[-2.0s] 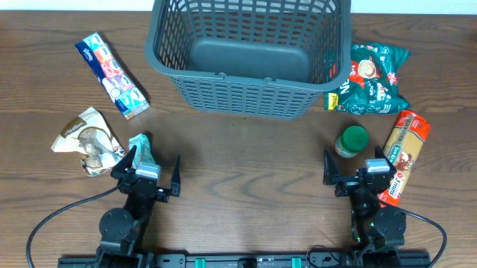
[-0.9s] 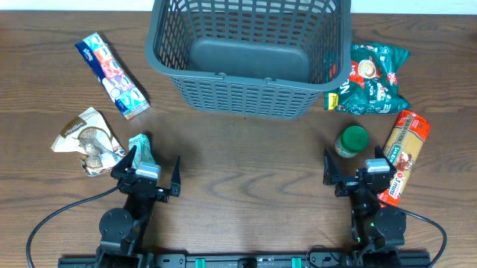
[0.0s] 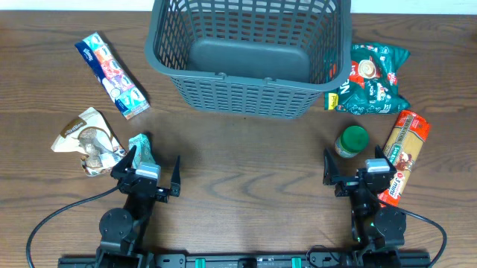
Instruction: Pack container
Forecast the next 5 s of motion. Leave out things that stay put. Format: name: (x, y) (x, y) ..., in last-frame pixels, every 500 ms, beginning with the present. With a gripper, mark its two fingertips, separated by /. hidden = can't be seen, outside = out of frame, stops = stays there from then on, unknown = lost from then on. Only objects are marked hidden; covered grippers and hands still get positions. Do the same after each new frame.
green Nescafe bag: (367, 79) (367, 79) (367, 79) (367, 79) (367, 79) (365, 78) (360, 75) (362, 73) (384, 65) (363, 51) (314, 32)
robot's left gripper: (138, 147)/(178, 158) (140, 148)/(179, 157) (141, 145)/(179, 153) (136, 136)/(176, 143) (134, 139)/(174, 145) (134, 142)/(174, 147) stops
robot's right gripper: (333, 150)/(373, 148) (339, 145)/(377, 147) (364, 118)/(411, 125) (417, 42)/(466, 55) (389, 71)/(421, 79) (379, 78)/(408, 82) (363, 79)/(376, 81) (368, 79)/(369, 79) (386, 73)/(387, 73) (442, 33)/(444, 33) outside

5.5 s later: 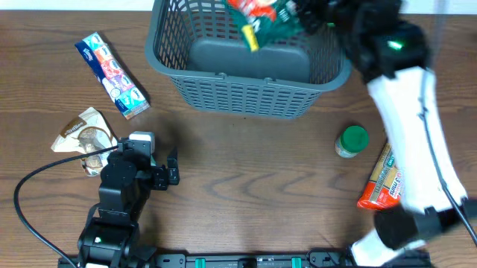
green Nescafe bag: (265, 13) (264, 34) (263, 55) (263, 63) stops
robot's right gripper: outside (269, 52)/(271, 50) (262, 59)/(278, 46) (295, 1)/outside (390, 15)/(436, 34) (390, 94)/(437, 114) (364, 118)/(400, 136) (348, 131)/(380, 149) (344, 135)/(375, 153) (338, 134)/(368, 151) (343, 134)/(361, 145)

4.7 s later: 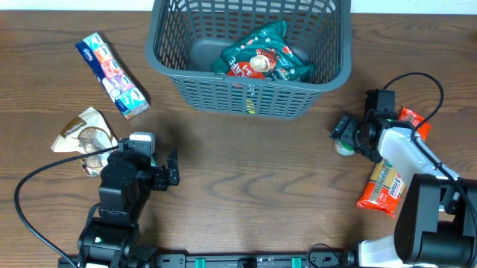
grey plastic basket: (248, 54) (248, 54) (248, 54) (248, 54) (248, 54) (249, 54) (252, 54) (257, 54) stops
green-lidded jar: (350, 140) (353, 139) (355, 140) hidden (318, 10) hidden hidden (307, 57) stops
robot's right gripper: (339, 134)/(367, 150) (344, 134)/(362, 144) (347, 131)/(366, 141) (396, 29)/(422, 38) (307, 16)/(334, 3) (290, 37)/(311, 26) (294, 46)/(314, 38) (288, 48)/(318, 36) (286, 2)/outside (438, 27)/outside (424, 105)/(467, 135)

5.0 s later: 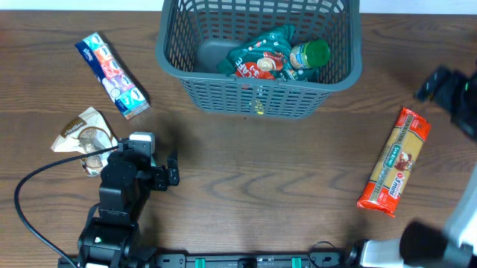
green Nescafe bag: (268, 64) (268, 64) (268, 64) (268, 64) (268, 64) (268, 64) (268, 64) (268, 64) (268, 66) (269, 71) (269, 76)
orange spaghetti packet: (394, 162) (394, 162) (395, 162) (395, 162) (396, 161) (398, 125) (399, 54) (314, 34) (250, 45) (246, 73) (250, 86)
robot's right gripper: (424, 105)/(467, 135) (404, 154)/(439, 181) (392, 160)/(421, 186) (382, 161)/(409, 185) (394, 166)/(400, 171) (392, 153)/(396, 156) (407, 43)/(412, 43) (310, 10)/(313, 6) (252, 46)/(253, 43) (251, 89)/(252, 86) (253, 99)/(257, 84)

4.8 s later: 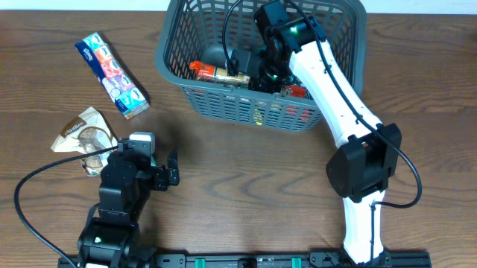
orange spaghetti packet: (250, 82) (250, 93) (250, 98) (250, 99) (248, 102) (250, 108) stops
robot's left gripper: (137, 144)/(175, 148) (137, 144)/(175, 148) (137, 144)/(175, 148) (137, 144)/(175, 148) (137, 144)/(175, 148) (137, 144)/(175, 148) (137, 144)/(175, 148) (137, 144)/(175, 148) (101, 132)/(148, 130) (36, 87)/(87, 70) (51, 51)/(94, 34)
robot's right gripper: (254, 92)/(255, 90) (250, 100)/(256, 79) (240, 68)/(245, 60) (222, 56)/(222, 56) (209, 78)/(209, 78) (210, 91)/(210, 91) (205, 95)/(213, 77) (223, 44)/(252, 21) outside (451, 4)/outside (444, 21)/outside

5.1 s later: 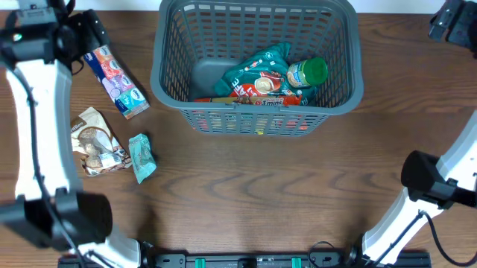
colourful tissue multipack: (112, 75) (112, 75) (112, 75) (112, 75) (112, 76) (108, 74) (100, 51) (162, 40) (249, 43) (249, 48) (238, 60)
robot's left gripper: (55, 48)/(96, 31) (78, 71)/(109, 55) (88, 72)/(118, 56) (95, 78)/(123, 62) (100, 85)/(127, 70) (110, 88)/(121, 82) (78, 47)/(92, 40) (179, 35)/(193, 47) (240, 20)/(244, 37) (234, 43)/(236, 56) (223, 29)/(232, 65)
robot's right gripper: (440, 24)/outside (438, 26)/outside (430, 24)/outside (416, 23)/(465, 35) (416, 23)/(466, 35) (416, 24)/(466, 34) (415, 25)/(466, 32) (431, 25)/outside (430, 27)/outside stops

